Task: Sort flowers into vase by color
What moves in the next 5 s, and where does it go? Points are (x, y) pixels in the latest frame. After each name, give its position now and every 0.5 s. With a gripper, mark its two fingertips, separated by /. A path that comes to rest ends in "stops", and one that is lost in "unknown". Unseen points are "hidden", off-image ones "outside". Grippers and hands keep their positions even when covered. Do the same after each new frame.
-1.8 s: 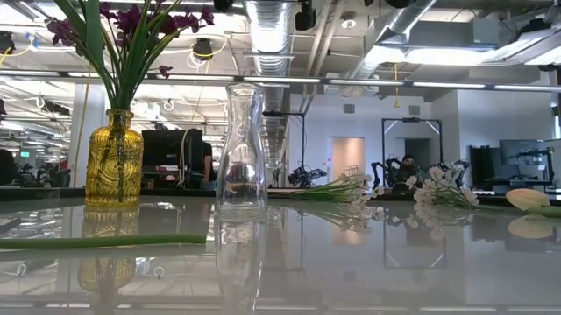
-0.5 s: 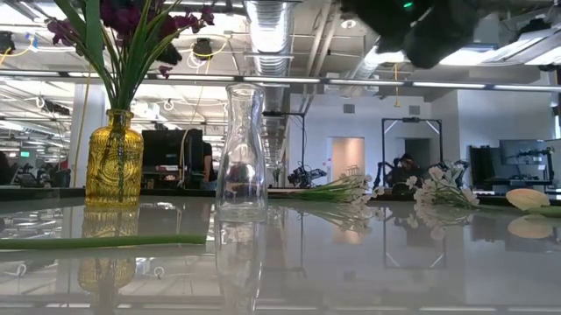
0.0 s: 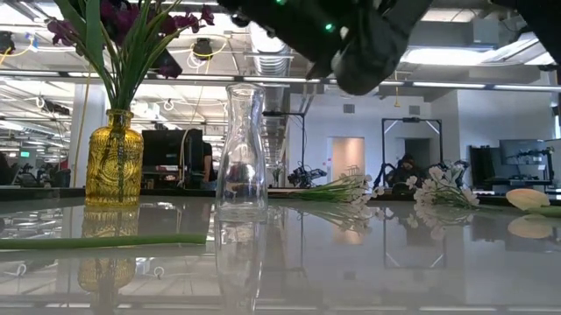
yellow glass vase: (114, 159) (114, 159) (114, 159) (117, 160) (117, 160) (117, 160) (126, 161) (134, 161) (151, 160) (167, 162) (176, 163)
purple flower bunch: (122, 63) (122, 63) (122, 63) (120, 65) (119, 65) (118, 63) (123, 62) (130, 63) (146, 64) (163, 71) (173, 75)
robot's right gripper: outside outside outside outside (155, 5)/(155, 5) (139, 27)/(139, 28) (121, 47)/(121, 47) (124, 79)/(129, 81) (147, 77)/(159, 83) (164, 88)/(174, 93) (176, 89)/(186, 95)

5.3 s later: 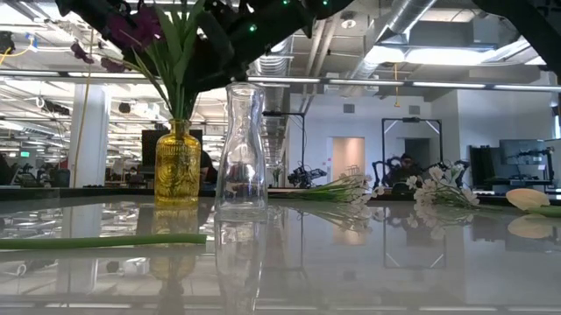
robot's left gripper: (174, 77)/(178, 74) (173, 78)/(177, 75) (172, 79)/(176, 77) (181, 7)/outside outside outside (106, 18)/(76, 1) (108, 49)/(80, 43) (153, 103)/(142, 100) (154, 114)/(143, 111) (154, 114)/(142, 111)
robot's right gripper: (177, 83)/(187, 90) (200, 89)/(205, 93) (269, 64)/(269, 72) (349, 65)/(346, 76) (382, 77)/(383, 87) (433, 110)/(442, 118) (454, 172)/(473, 170) (454, 192)/(471, 189) (454, 205)/(471, 203) (448, 202)/(449, 202) (380, 112)/(381, 112)

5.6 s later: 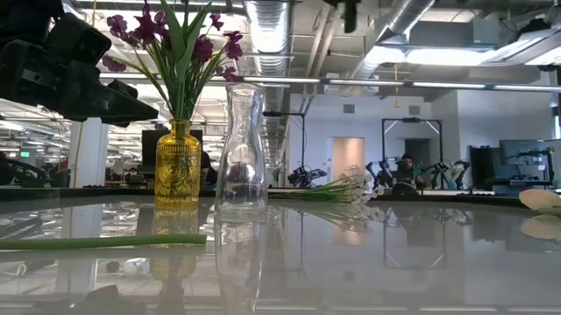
white flower bunch: hidden hidden (250, 4) (255, 7) (258, 19) (259, 39) (262, 61) (264, 74) stops
robot's left gripper: (154, 114)/(143, 111) (153, 116)/(142, 113) (153, 117)/(142, 114) (151, 117)/(140, 114) (151, 117)/(139, 114) (151, 118)/(138, 115) (150, 119)/(138, 116) (150, 121)/(138, 118) (150, 122)/(138, 119) (154, 119)/(145, 113) (151, 127)/(142, 119)
robot's right gripper: outside outside outside outside (252, 13)/(253, 16) (251, 33)/(258, 47) (278, 33)/(281, 54) (356, 28)/(351, 51) (338, 91)/(350, 103) (306, 115)/(315, 128) (301, 134)/(304, 139)

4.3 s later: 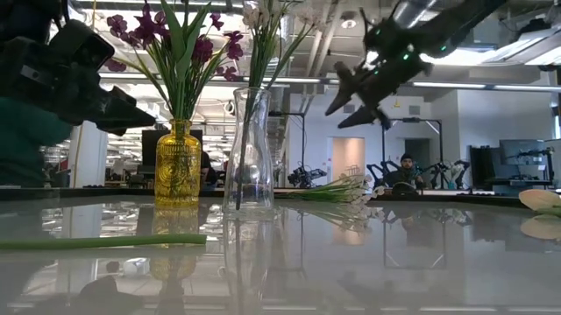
white flower bunch: (333, 190) (333, 190) (334, 190) (336, 190) (339, 190) (354, 165) (361, 81) hidden hidden (339, 6) (332, 13)
robot's left gripper: (151, 120)/(140, 116) (151, 123)/(142, 114) (153, 132)/(147, 126) (151, 138)/(145, 132) (150, 140)/(144, 134) (150, 141)/(144, 135) (146, 141)/(138, 135) (143, 141)/(132, 134) (143, 139)/(132, 133) (146, 131)/(135, 125) (148, 130)/(137, 124)
robot's right gripper: (322, 113)/(335, 126) (301, 128)/(305, 134) (305, 159)/(308, 161) (304, 177)/(306, 179) (305, 201)/(308, 201) (323, 181)/(324, 181) (325, 85)/(325, 85) outside outside (327, 17)/(325, 15) (323, 22)/(321, 21)

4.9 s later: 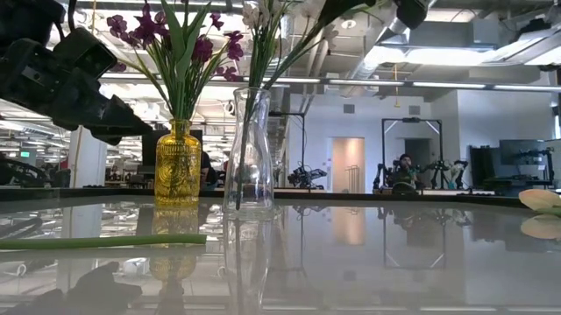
clear glass vase: (250, 154) (251, 155) (252, 155) (253, 156) (253, 156) (255, 156) (264, 157) stops
white flower bunch: (333, 13) (329, 12) (325, 11) (321, 10) (326, 11) (323, 17) (313, 32) (306, 38) (299, 44) (295, 49) (294, 50)
robot's right gripper: (324, 21)/(322, 19) (308, 19)/(305, 17) (306, 24)/(304, 22) (306, 19)/(304, 17) (313, 27)/(311, 25) (311, 32)/(308, 31) (307, 52)/(299, 47) (305, 38)/(286, 21) (302, 47)/(281, 23) (298, 52)/(275, 31) outside

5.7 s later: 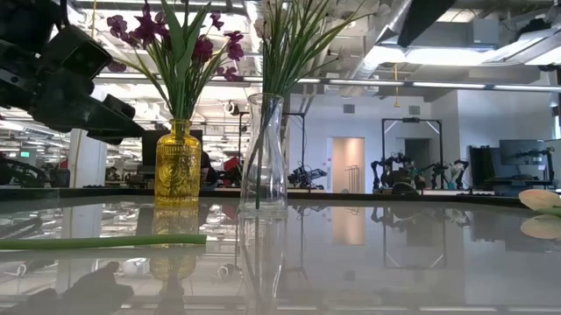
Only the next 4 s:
white flower bunch: (292, 53) (288, 53) (280, 54) (279, 61) (284, 64) stops
robot's left gripper: (138, 132)/(123, 126) (137, 131)/(122, 126) (137, 132)/(121, 127) (137, 133)/(121, 128) (135, 136)/(120, 131) (135, 138)/(119, 133) (134, 138)/(119, 134) (135, 139)/(120, 135) (133, 144)/(118, 140)
robot's right gripper: (409, 43)/(403, 46) (346, 72)/(352, 74) (313, 47)/(313, 47) (307, 53)/(307, 53) (372, 88)/(372, 88) (445, 52)/(445, 52) outside outside outside

